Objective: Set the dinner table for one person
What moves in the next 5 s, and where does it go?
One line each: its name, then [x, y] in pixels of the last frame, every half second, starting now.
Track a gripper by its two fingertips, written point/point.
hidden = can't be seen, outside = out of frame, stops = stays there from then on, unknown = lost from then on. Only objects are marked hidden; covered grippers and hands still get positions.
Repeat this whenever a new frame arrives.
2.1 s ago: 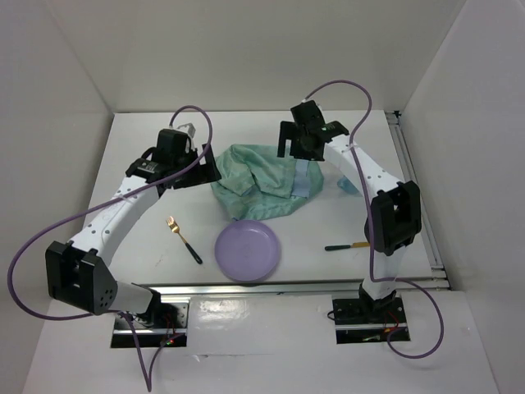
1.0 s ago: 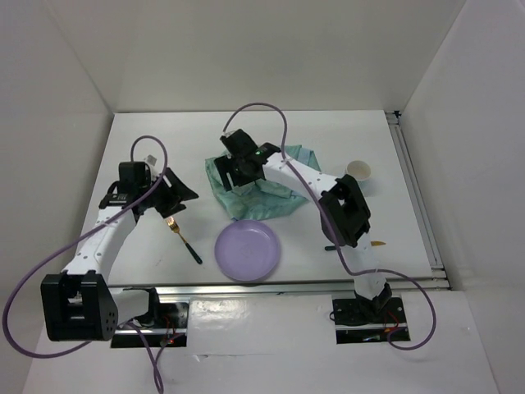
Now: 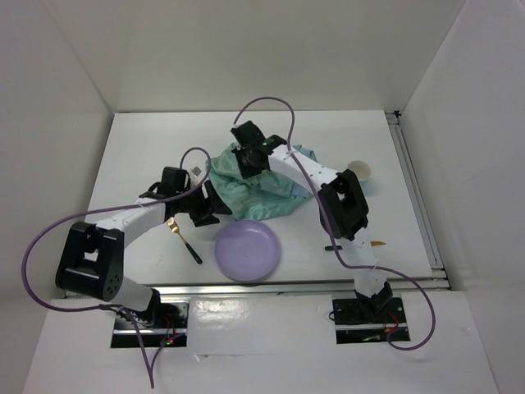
green and blue cloth placemat: [262, 181] [263, 181] [249, 155] [237, 131] [242, 139] [241, 151] [243, 143] [242, 144] [239, 160] [240, 176] [240, 176]
robot's left gripper: [219, 220]/[231, 212] [236, 207]/[236, 207] [200, 138]/[200, 138] [150, 97]/[150, 97] [136, 96]/[136, 96] [147, 113]/[147, 113] [138, 105]/[138, 105] [133, 98]/[133, 98] [157, 101]/[171, 93] [155, 130]/[155, 130] [148, 216]/[155, 207]
robot's right gripper: [245, 177]/[245, 177] [248, 169]/[248, 169] [275, 96]/[275, 96] [327, 60]/[327, 60] [353, 88]/[353, 88] [329, 93]/[329, 93] [341, 82]/[341, 82] [348, 78]/[348, 78] [303, 94]/[319, 96] [310, 130]/[310, 130] [300, 187]/[300, 187]

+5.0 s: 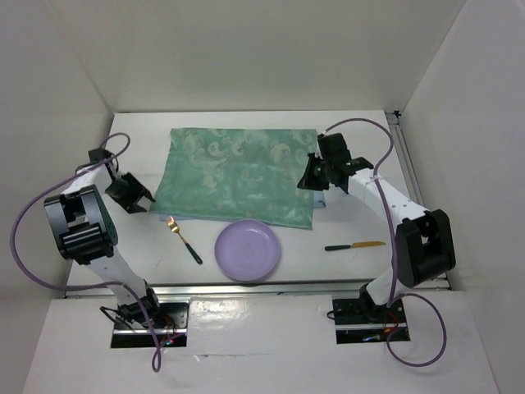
robot's left gripper: [146, 209]/[154, 200] [156, 206]/[158, 204] [157, 204]/[157, 204] [156, 199]/[156, 199] [158, 191]/[158, 191] [156, 174]/[156, 174] [162, 122]/[162, 122] [176, 193]/[176, 193] [166, 205]/[174, 197] [159, 203]/[169, 194] [163, 202]/[170, 196]
robot's right gripper: [300, 185]/[300, 185] [297, 196]/[307, 201] [303, 215]/[313, 224] [295, 216]/[304, 226] [296, 216]/[307, 228] [303, 208]/[303, 208] [320, 117]/[320, 117] [318, 179]/[318, 179] [314, 182]/[314, 182] stops

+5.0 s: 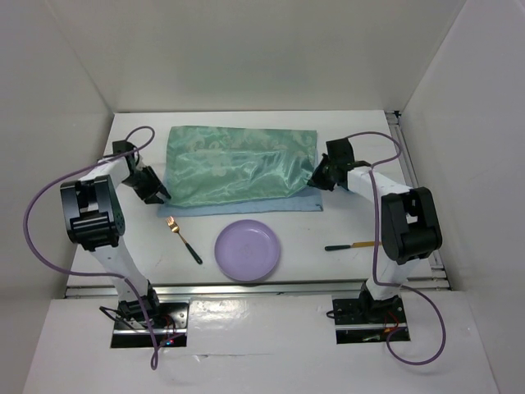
robot's left gripper: [163, 202]/[169, 197] [163, 190]/[163, 190] [157, 187]/[157, 187] [155, 202]/[161, 197] [154, 225]/[166, 213] [153, 212]/[160, 205] [152, 218]/[167, 203] [161, 210]/[161, 210] stops
robot's right gripper: [310, 183]/[310, 183] [309, 182]/[309, 182] [308, 187]/[308, 187] [310, 199]/[310, 199] [309, 201]/[309, 201] [309, 201]/[309, 201] [309, 202]/[309, 202] [309, 201]/[309, 201] [307, 202]/[322, 212] [306, 208]/[322, 218] [311, 205]/[311, 205]

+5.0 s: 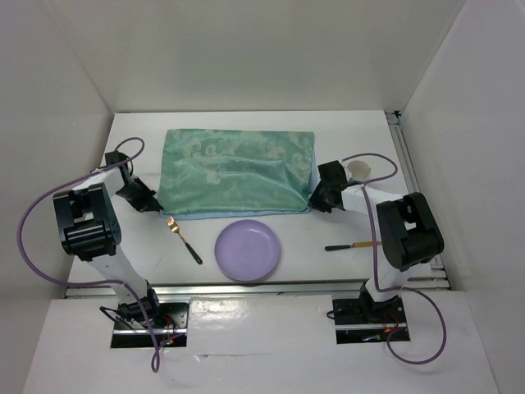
green and blue cloth placemat: [237, 174] [233, 150] [240, 156] [250, 168] [253, 153] [247, 142] [254, 115] [255, 150] [258, 178] stops
robot's left gripper: [160, 209]/[160, 209] [150, 166]/[150, 166] [131, 128]/[131, 128] [124, 122]/[124, 122] [114, 113]/[114, 113] [148, 85]/[148, 85] [159, 83]/[159, 83] [164, 177]/[170, 168] [169, 155]/[169, 155] [189, 187]/[189, 187] [186, 201]/[186, 201]
robot's right gripper: [310, 205]/[312, 205] [311, 164]/[311, 164] [339, 138]/[339, 138] [357, 109]/[357, 109] [376, 127]/[376, 127] [353, 92]/[353, 92] [342, 97]/[342, 97] [332, 164]/[338, 168] [327, 154]/[329, 155] [308, 190]/[308, 190] [309, 202]/[309, 202]

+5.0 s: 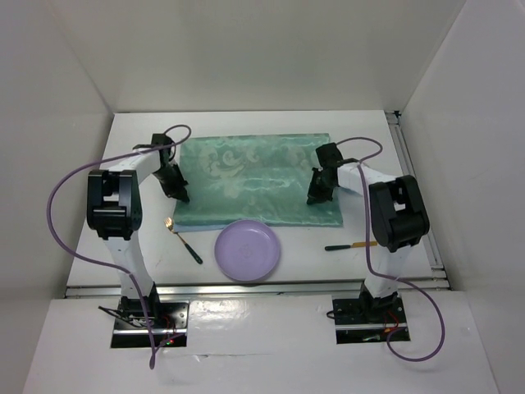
light blue mug: [354, 177] [354, 177] [354, 177] [354, 177] [342, 166] [319, 130] [312, 136] [311, 142] stops
robot's left gripper: [186, 200]/[186, 200] [181, 171]/[188, 168] [176, 165]/[185, 161] [184, 168]/[193, 165] [195, 172]/[204, 170] [202, 176]/[213, 174] [207, 182]/[220, 179] [203, 188]/[222, 185] [204, 220]/[227, 218] [211, 249]/[228, 247] [220, 249]/[220, 249]
robot's right gripper: [309, 202]/[309, 202] [295, 175]/[303, 177] [374, 158]/[387, 169] [363, 172]/[375, 182] [358, 172]/[359, 173] [331, 126]/[332, 127] [324, 140]/[325, 140] [323, 145]/[324, 146] [308, 131]/[329, 140] [322, 110]/[347, 122] [327, 144]/[353, 154]

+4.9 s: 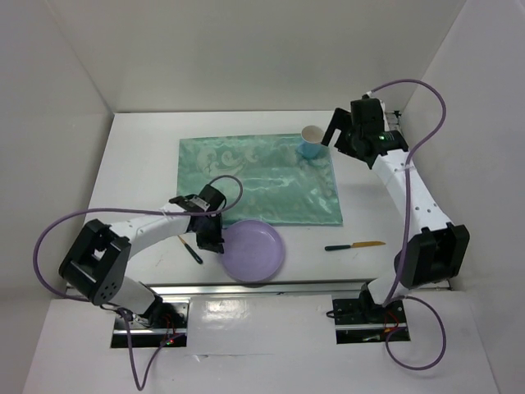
purple plate: [252, 251] [254, 202] [255, 172] [253, 177] stops
gold fork with dark handle: [183, 240] [183, 240] [183, 240] [183, 240] [183, 240] [183, 240] [181, 240] [175, 226] [198, 180] [203, 183] [206, 182]
robot's left gripper: [221, 251]/[221, 251] [220, 177]/[220, 177] [230, 182]/[230, 182] [226, 184]/[227, 184] [210, 182]/[226, 176] [181, 255]/[196, 245] [187, 254]/[194, 248] [169, 225]/[171, 223] [200, 184]/[202, 184] [205, 193]/[207, 193] [205, 192]/[210, 192]
robot's right gripper: [326, 141]/[351, 151] [338, 184]/[363, 196] [340, 189]/[365, 203] [339, 190]/[364, 204] [337, 190]/[362, 204] [331, 191]/[356, 204] [326, 194]/[351, 205] [326, 194]/[351, 206] [326, 195]/[351, 206] [329, 204]/[354, 217] [331, 227]/[351, 245]

